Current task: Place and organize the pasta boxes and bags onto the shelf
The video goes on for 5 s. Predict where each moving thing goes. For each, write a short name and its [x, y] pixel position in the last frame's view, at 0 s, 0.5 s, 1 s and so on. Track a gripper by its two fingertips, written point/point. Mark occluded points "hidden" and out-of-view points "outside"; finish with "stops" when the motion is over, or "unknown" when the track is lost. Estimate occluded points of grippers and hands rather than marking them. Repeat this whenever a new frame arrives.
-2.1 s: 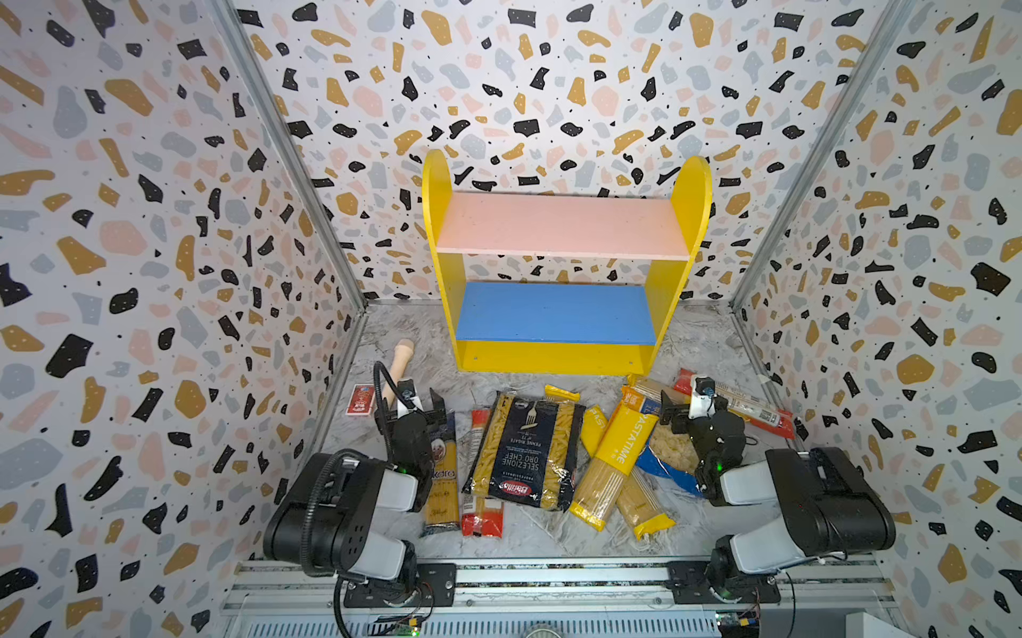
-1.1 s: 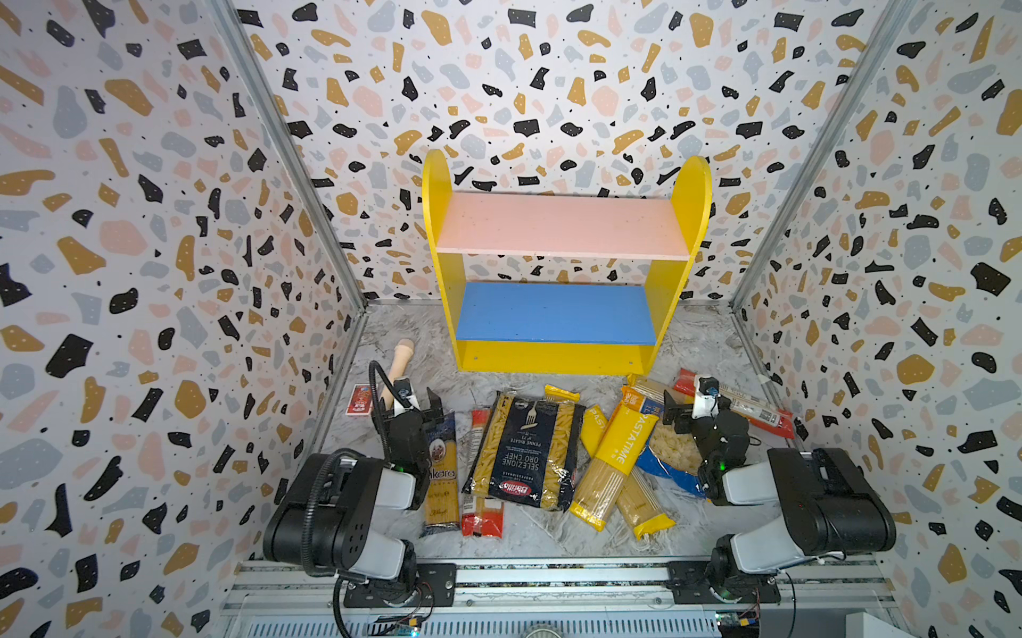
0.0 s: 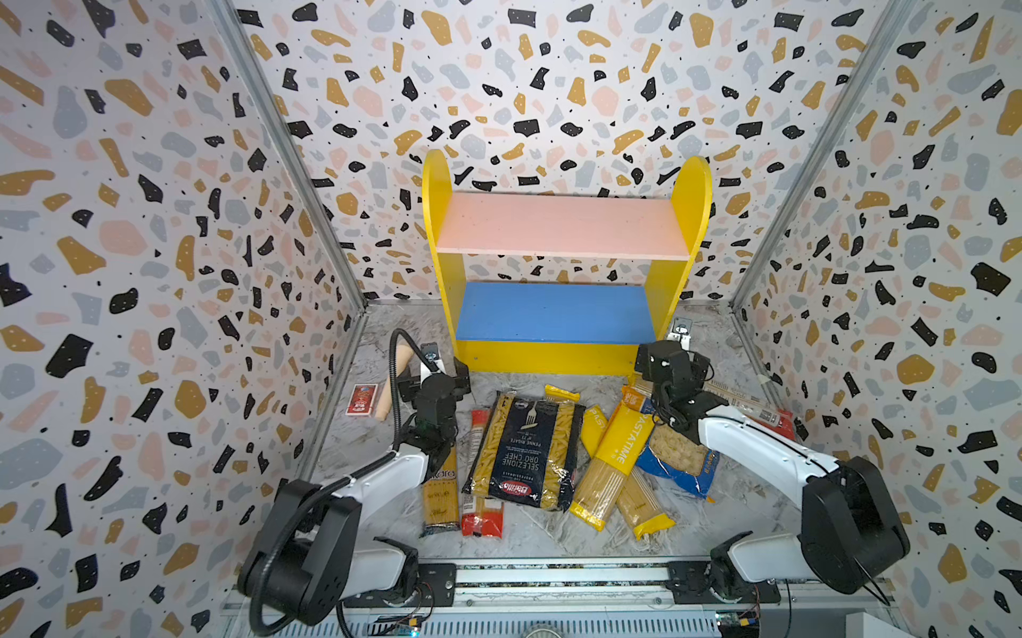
yellow spaghetti bag: [616, 459] [616, 459] [616, 459] [616, 459] [616, 459] [613, 462] [606, 460] [595, 458] [590, 456] [583, 455] [581, 458]
robot's left gripper: [411, 368]/[453, 360] [453, 360]/[498, 353] [473, 375]/[520, 374] [483, 393]/[527, 395] [477, 393]/[522, 396] [475, 395]/[521, 398] [473, 397]/[519, 401] stops
robot's right gripper: [652, 346]/[693, 356] [635, 388]/[677, 395] [608, 472]/[648, 474] [587, 509]/[622, 512] [581, 507]/[610, 514] [587, 500]/[615, 512] [567, 484]/[592, 495] [572, 483]/[591, 492] [581, 478]/[599, 487] [553, 472]/[568, 478] [562, 482]/[567, 484]

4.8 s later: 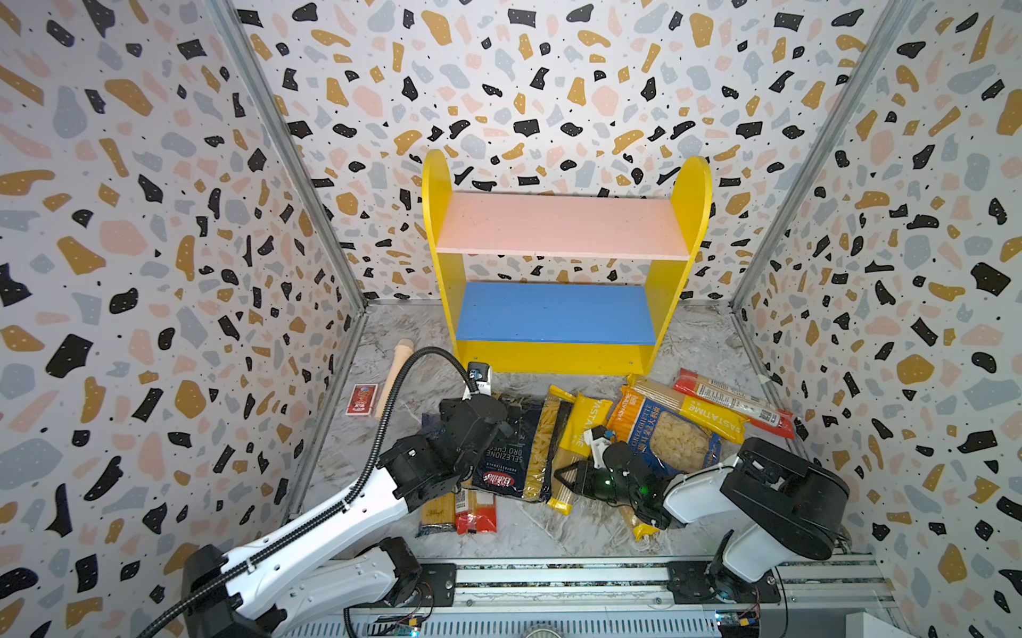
yellow spaghetti bag: [577, 455] [591, 464] [597, 464] [584, 417] [568, 365] [543, 280] [535, 211] [537, 204] [511, 224] [503, 234] [501, 236]
robot's left gripper: [469, 401]/[515, 405] [467, 400]/[513, 404] [463, 397]/[510, 399] [452, 398]/[500, 397] [446, 392]/[496, 391] [451, 388]/[500, 389] [451, 384]/[501, 385] stops
robot's right gripper: [558, 477]/[565, 480] [587, 489]/[592, 491] [595, 488]/[600, 490] [577, 444]/[581, 445] [570, 398]/[574, 399] [536, 316]/[540, 316] [528, 245]/[532, 247] [526, 233]/[529, 236] [505, 238]/[509, 243] [511, 215]/[520, 223] [501, 242]/[523, 245]

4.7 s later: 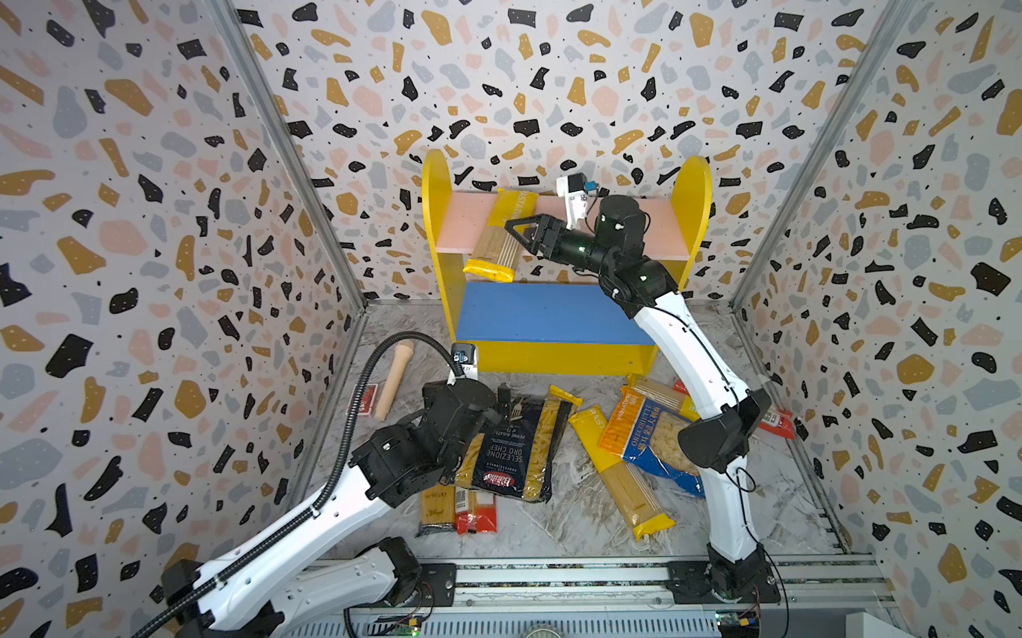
robot's left gripper: [455, 383]/[504, 386] [457, 381]/[506, 384] [452, 380]/[502, 382] [444, 380]/[495, 381] [442, 382]/[493, 383] [441, 382]/[492, 382] [444, 382]/[495, 383] [445, 382]/[496, 383] [449, 382]/[499, 384] [455, 366]/[506, 368] [465, 261]/[524, 257]
robot's right gripper: [508, 224]/[524, 232] [498, 252]/[520, 255] [497, 265]/[516, 268] [491, 263]/[506, 268] [481, 261]/[488, 265] [477, 264]/[482, 268] [479, 262]/[489, 267] [491, 256]/[495, 259] [495, 248]/[498, 251] [511, 266]/[522, 268] [568, 309]/[589, 302]

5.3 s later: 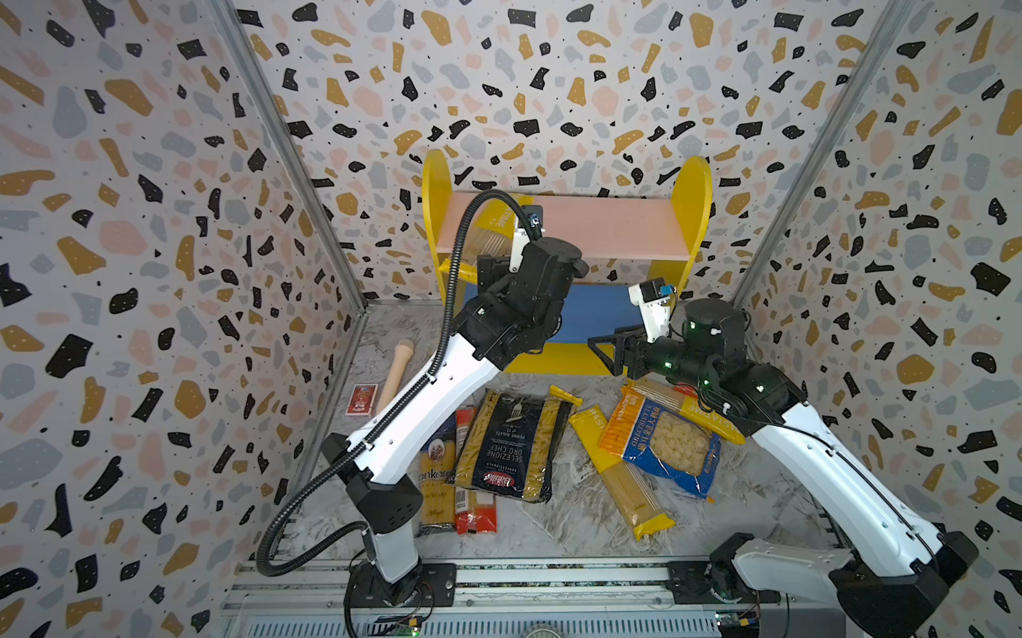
yellow spaghetti bag: [621, 472] [621, 472] [621, 472] [621, 472] [617, 472] [613, 471] [607, 471] [595, 435] [581, 362] [562, 276] [541, 217]
robot's left gripper: [491, 255]/[543, 254] [451, 345]/[503, 342] [457, 385]/[506, 383] [451, 403]/[498, 401] [446, 414]/[492, 411] [443, 419]/[489, 415] [439, 417]/[486, 412] [445, 399]/[493, 394] [447, 379]/[496, 373] [456, 372]/[503, 367] [475, 371]/[520, 367]
robot's right gripper: [589, 340]/[613, 332] [603, 411]/[632, 405] [607, 479]/[645, 472] [617, 504]/[657, 501] [610, 504]/[648, 501] [612, 501]/[622, 500] [611, 499]/[619, 500] [602, 468]/[609, 468] [595, 417]/[601, 416] [568, 317]/[575, 316] [536, 257]/[543, 258]

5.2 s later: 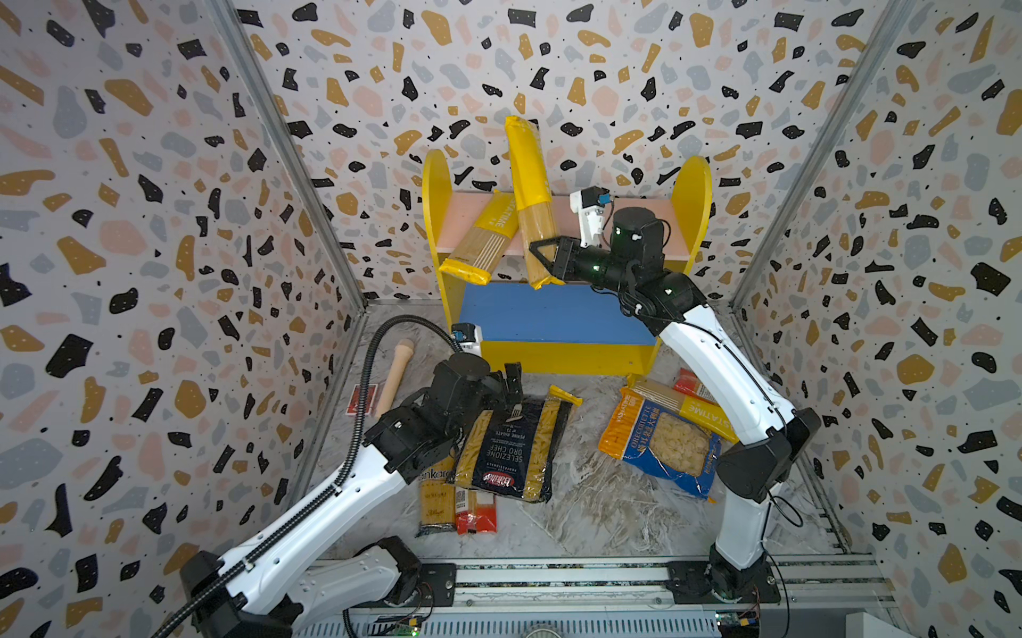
yellow spaghetti bag: [533, 203] [548, 196] [543, 230] stops
robot's left gripper: [473, 369]/[518, 365] [467, 371]/[512, 366] [461, 372]/[506, 368] [457, 374]/[502, 370] [452, 376]/[497, 372] [445, 381]/[490, 376] [441, 385]/[486, 381] [446, 388]/[491, 385] [468, 405]/[509, 400] [460, 397]/[500, 388] [425, 407]/[463, 390]
robot's right gripper: [532, 245]/[539, 246] [539, 237]/[546, 239] [541, 227]/[556, 232] [548, 211]/[565, 216] [538, 246]/[557, 250] [530, 243]/[549, 247] [531, 253]/[556, 255] [590, 302]/[625, 302] [623, 390]/[656, 392] [656, 391]/[687, 401] [650, 389]/[681, 397]

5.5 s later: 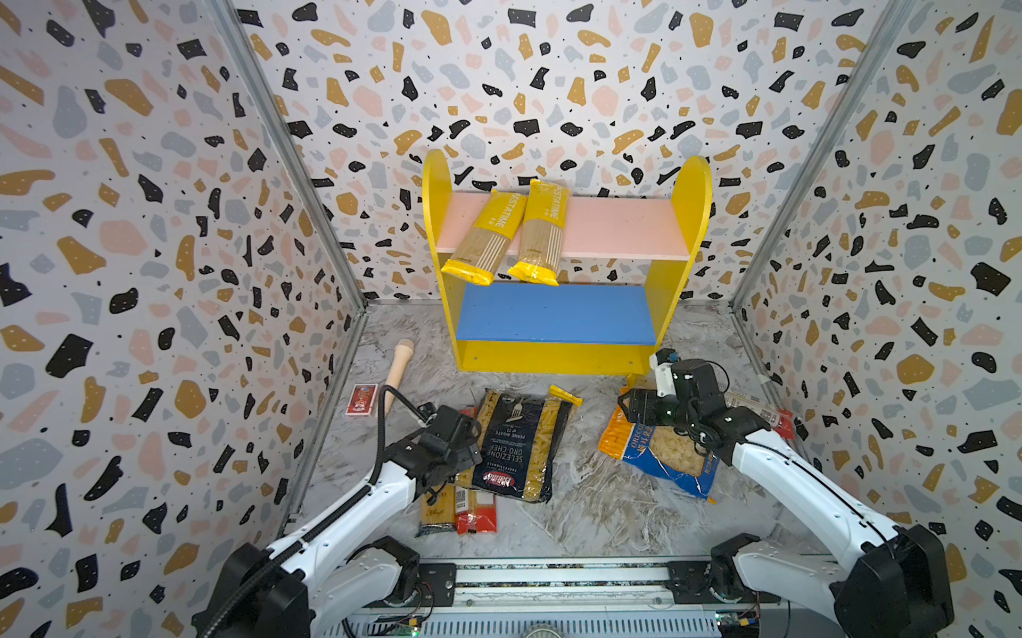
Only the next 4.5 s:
black penne bag: [513, 445] [527, 442] [548, 443] [557, 445] stops
red spaghetti bag: [476, 471] [476, 471] [476, 471] [476, 471] [476, 471] [476, 471] [480, 473] [486, 478] [506, 456] [529, 428]
robot's left gripper: [435, 465]/[471, 449] [476, 449]/[511, 437] [516, 452]/[550, 446] [471, 479]/[508, 466] [460, 495]/[497, 481] [460, 489]/[499, 480] [464, 478]/[489, 473] [485, 486]/[497, 484] [490, 470]/[500, 469] [522, 435]/[532, 434]
robot's right gripper: [622, 399]/[651, 401] [631, 402]/[661, 404] [635, 404]/[665, 407] [621, 413]/[655, 411] [622, 416]/[657, 413] [624, 421]/[659, 417] [627, 420]/[661, 417] [625, 421]/[660, 417] [612, 430]/[641, 424] [593, 459]/[609, 454]

